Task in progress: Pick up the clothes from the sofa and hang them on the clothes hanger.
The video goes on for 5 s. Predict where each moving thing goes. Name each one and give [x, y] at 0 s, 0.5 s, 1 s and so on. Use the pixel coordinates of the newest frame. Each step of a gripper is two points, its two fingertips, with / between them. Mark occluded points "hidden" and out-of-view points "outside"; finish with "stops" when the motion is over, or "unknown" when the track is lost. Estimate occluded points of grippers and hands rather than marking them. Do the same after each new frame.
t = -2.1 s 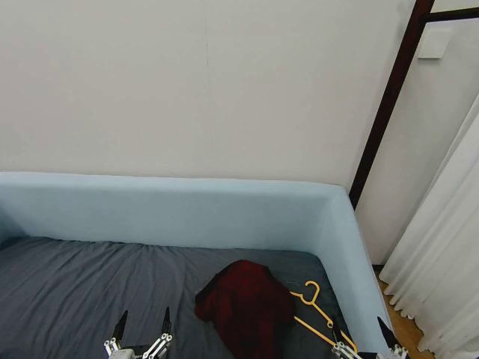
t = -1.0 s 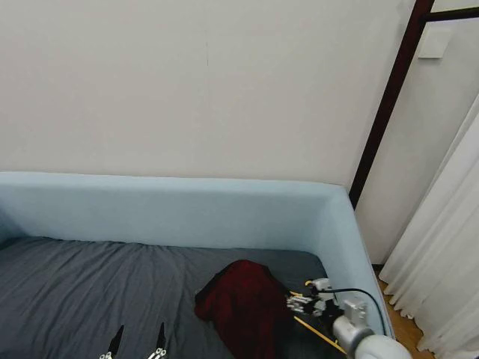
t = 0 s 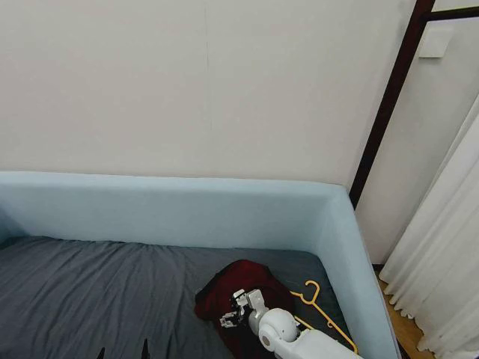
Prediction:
dark red shirt: [247, 308] [247, 308] [247, 308] [245, 296] [236, 270] [213, 239] [207, 297] [219, 317] [224, 319] stops
robot's left gripper: [104, 351]/[144, 342] [94, 351]/[134, 339] [97, 351]/[136, 339] [102, 349]/[140, 338] [108, 340]/[145, 329] [106, 338]/[144, 326] [109, 342]/[146, 330] [112, 346]/[149, 335] [120, 337]/[156, 329] [121, 335]/[156, 328] [117, 337]/[153, 331]
robot's right gripper: [242, 302]/[221, 313] [239, 304]/[228, 310] [231, 309]/[231, 309] [229, 270]/[229, 270] [229, 192]/[229, 193] [183, 130]/[182, 130] [234, 241]/[234, 241] [263, 289]/[263, 289] [294, 287]/[289, 292] [302, 303]/[284, 314] [283, 321]/[262, 334]

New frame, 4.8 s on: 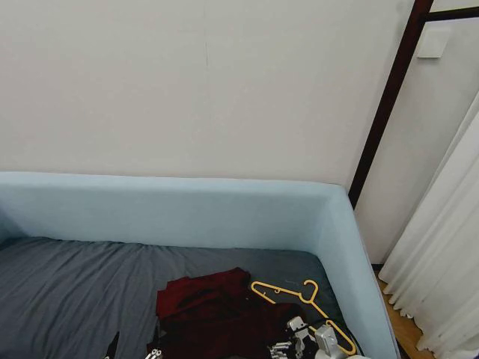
dark red shirt: [226, 321] [226, 321] [226, 321] [226, 321] [227, 320] [227, 319] [228, 318] [229, 318] [230, 318] [228, 314] [235, 282]
robot's left gripper: [119, 334]/[155, 329] [119, 338]/[154, 331] [120, 339]/[155, 332] [120, 337]/[156, 331] [124, 310]/[156, 308] [153, 295]/[177, 302] [181, 282]/[198, 288] [191, 290]/[204, 295] [201, 292]/[204, 293] [192, 279]/[192, 279] [185, 223]/[185, 223]
robot's right gripper: [287, 324]/[266, 339] [281, 328]/[260, 341] [273, 334]/[263, 340] [273, 335]/[273, 335] [284, 317]/[284, 317] [279, 309]/[279, 309] [284, 307]/[284, 307] [284, 305]/[284, 305] [286, 304]/[286, 304] [286, 299]/[286, 299] [288, 249]/[288, 249]

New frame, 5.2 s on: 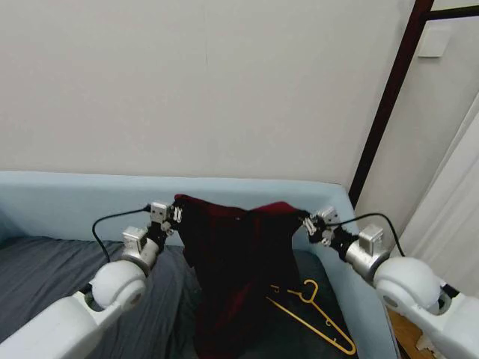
dark red shirt: [238, 269] [234, 228] [233, 248] [231, 268] [223, 298] [225, 303] [227, 306] [230, 308] [232, 311] stops
robot's left gripper: [184, 201]/[184, 201] [162, 139]/[162, 139] [168, 139]/[168, 140] [159, 145]/[159, 146] [184, 223]/[185, 223] [194, 240]/[194, 240] [195, 246]/[195, 246] [199, 250]/[199, 250] [203, 254]/[203, 254] stops
robot's right gripper: [294, 215]/[294, 215] [309, 154]/[309, 154] [312, 151]/[312, 152] [309, 165]/[309, 166] [277, 232]/[277, 232] [279, 244]/[279, 244] [276, 254]/[276, 255] [292, 259]/[281, 264] [324, 291]/[305, 300] [327, 304]/[308, 314] [321, 307]/[311, 311]

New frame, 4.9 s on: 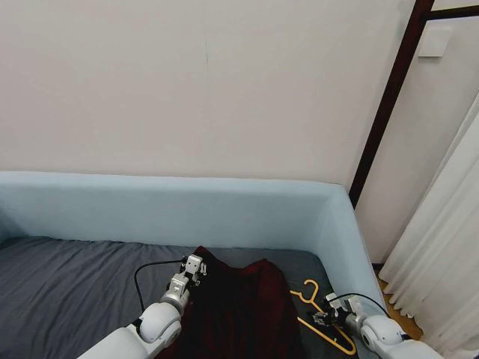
dark red shirt: [233, 311] [233, 309] [233, 308] [233, 306] [228, 309] [224, 308] [223, 308] [226, 309] [230, 309] [236, 307] [244, 307]
yellow clothes hanger: [306, 313] [309, 299] [312, 286] [315, 272] [316, 268] [298, 266] [276, 274] [267, 273] [264, 272] [260, 266] [267, 263]
robot's left gripper: [205, 254]/[205, 254] [205, 254]/[205, 254] [204, 255]/[204, 255] [201, 254]/[201, 254] [198, 251]/[198, 251] [198, 237]/[198, 237] [202, 239]/[202, 239] [208, 248]/[208, 248] [216, 255]/[216, 255] [226, 255]/[227, 255] [229, 259]/[229, 259]
robot's right gripper: [323, 306]/[310, 311] [318, 309]/[315, 310] [325, 300]/[324, 301] [328, 271]/[327, 271] [335, 263]/[334, 263] [322, 257]/[321, 257] [300, 273]/[299, 274] [289, 271]/[288, 272] [290, 270]/[289, 271] [281, 266]/[280, 267] [291, 261]/[290, 261]

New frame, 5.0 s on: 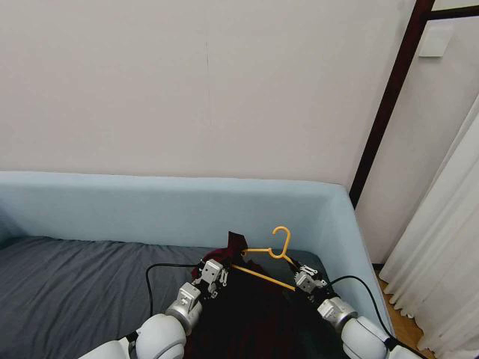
dark red shirt: [244, 307] [246, 307] [239, 307] [241, 305] [244, 304] [249, 298] [245, 293] [242, 295] [239, 294] [237, 294] [230, 294]
yellow clothes hanger: [267, 263] [264, 263] [260, 265] [256, 262] [257, 263] [266, 243] [263, 233] [260, 232] [258, 229] [257, 229] [251, 227]
robot's left gripper: [229, 259]/[229, 259] [239, 259]/[239, 259] [231, 244]/[231, 245] [240, 247]/[240, 247] [247, 252]/[247, 252] [251, 261]/[251, 261] [252, 254]/[252, 254] [251, 257]/[252, 258] [235, 254]/[251, 266] [212, 215]/[230, 247] [205, 193]/[215, 221]
robot's right gripper: [291, 261]/[290, 261] [288, 261]/[287, 262] [284, 261]/[283, 262] [282, 258]/[281, 259] [283, 258]/[282, 259] [290, 242]/[289, 243] [286, 228]/[285, 229] [282, 227]/[282, 228] [282, 224]/[281, 225] [281, 224]/[280, 225] [271, 222]/[270, 222]

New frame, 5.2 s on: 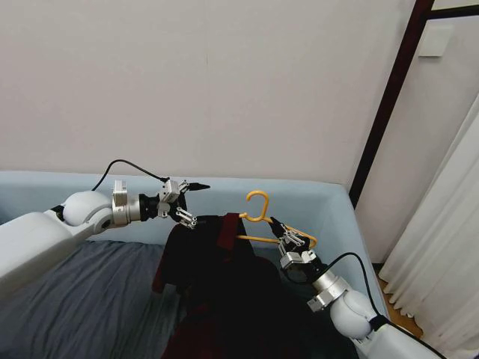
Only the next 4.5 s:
robot's left gripper: [208, 189]/[215, 216] [227, 197]/[230, 223] [234, 207]/[234, 230] [234, 223]/[234, 232] [235, 230]/[235, 232] [234, 228]/[234, 230] [229, 226]/[229, 228] [226, 230]/[226, 231] [230, 230]/[230, 231] [229, 228]/[229, 229]
robot's right gripper: [273, 220]/[272, 221] [272, 222]/[271, 223] [269, 223]/[268, 224] [269, 222]/[268, 222] [267, 223]/[266, 224] [267, 226]/[262, 232] [299, 228]/[278, 246] [314, 279]/[294, 300] [299, 283]/[286, 304] [288, 276]/[277, 297]

